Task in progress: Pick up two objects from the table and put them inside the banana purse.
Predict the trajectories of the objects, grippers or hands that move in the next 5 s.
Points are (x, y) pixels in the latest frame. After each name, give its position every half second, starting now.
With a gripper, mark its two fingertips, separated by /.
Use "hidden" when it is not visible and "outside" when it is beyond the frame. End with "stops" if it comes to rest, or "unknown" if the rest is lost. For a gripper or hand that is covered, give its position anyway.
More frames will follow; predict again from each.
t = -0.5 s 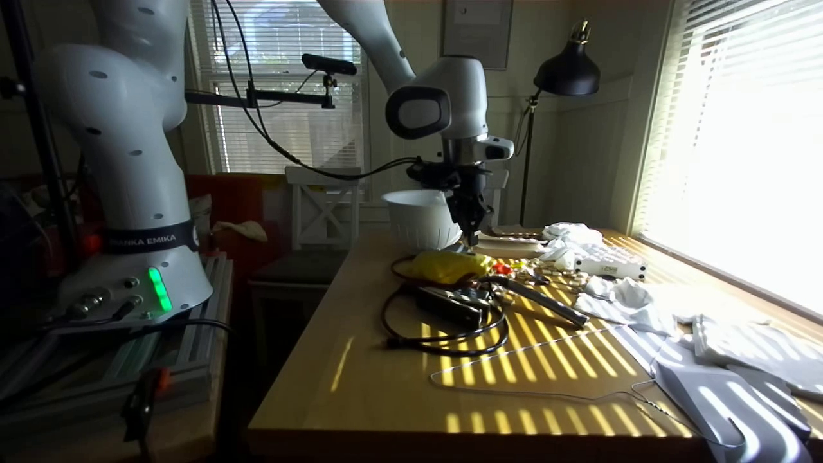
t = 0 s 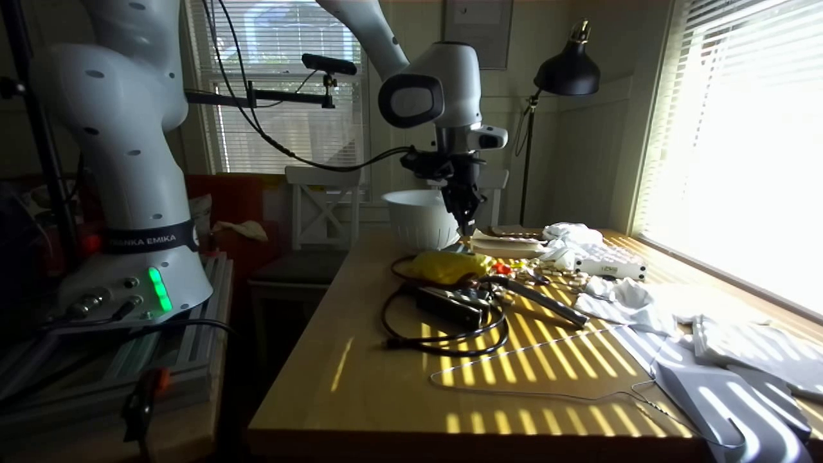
yellow banana purse: (445, 266) (445, 266) (445, 266) (445, 266) (445, 266) (445, 266) (445, 266) (443, 267) (441, 268) (427, 267) (423, 277)
gripper: (468, 234)/(465, 233) (469, 256)/(467, 254) (477, 262)/(475, 260) (471, 252)/(469, 250) (460, 250)/(457, 248) (474, 246)/(472, 245) (475, 255)/(472, 253) (467, 261)/(465, 260) (456, 263)/(453, 262) (430, 260)/(427, 258) (426, 281)/(423, 279)

